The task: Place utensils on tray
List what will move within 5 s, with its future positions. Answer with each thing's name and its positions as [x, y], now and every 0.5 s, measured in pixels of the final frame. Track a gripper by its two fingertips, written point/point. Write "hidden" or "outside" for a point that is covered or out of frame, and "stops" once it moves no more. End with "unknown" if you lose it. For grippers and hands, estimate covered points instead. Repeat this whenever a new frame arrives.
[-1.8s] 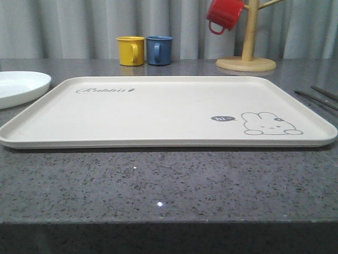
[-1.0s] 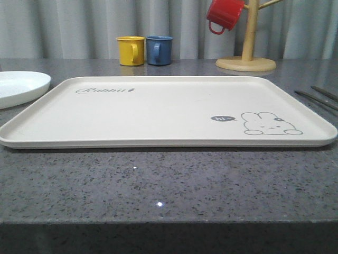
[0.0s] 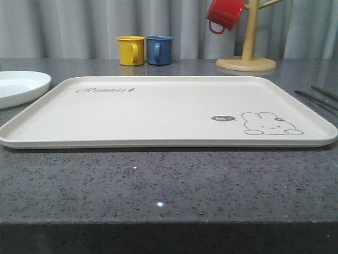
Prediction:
white round plate: [11, 89] [11, 89] [11, 89] [11, 89] [10, 89] [10, 87] [8, 77] [26, 64] [75, 70] [105, 107] [106, 110]
left gripper: outside outside outside outside outside outside outside outside [30, 54]/[23, 61] [70, 89]/[58, 98] [67, 49]/[42, 57]

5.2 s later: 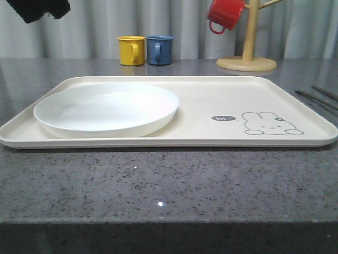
metal fork: [323, 103] [323, 103] [323, 103] [323, 103] [323, 103] [323, 103] [323, 103] [322, 103] [317, 80] [276, 74] [227, 104]
right gripper: outside outside outside outside [337, 78]/[337, 81] [330, 95]/[337, 98] [327, 110]/[337, 113] [328, 111]/[335, 113] [315, 85]/[323, 88] [264, 74]/[273, 77] [215, 102]/[226, 103]

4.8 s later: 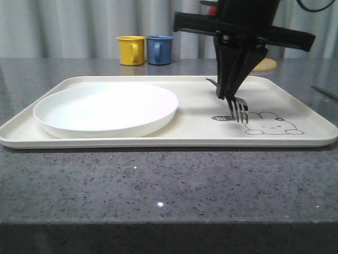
metal fork: [231, 99] [220, 110] stops
pair of metal chopsticks: [330, 95] [330, 95] [330, 95] [330, 95] [329, 95] [329, 95] [320, 90] [291, 77] [260, 86] [249, 110] [247, 113]
right gripper: [220, 98]/[229, 99] [206, 109]/[221, 109] [240, 65]/[259, 65] outside outside outside outside [290, 80]/[302, 83] [257, 87]/[268, 91] [248, 106]/[262, 109] [277, 70]/[298, 72]

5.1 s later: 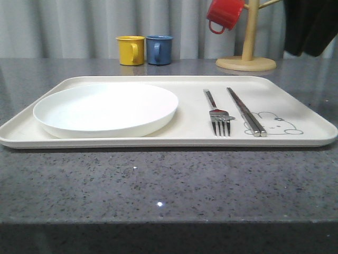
metal spoon: hidden hidden hidden hidden hidden [290, 81] [282, 99] [275, 110] stops
right gripper: [293, 55]/[314, 56] outside outside outside outside [276, 79]/[284, 82] [269, 95]/[280, 98] [265, 106]/[278, 109] outside outside outside

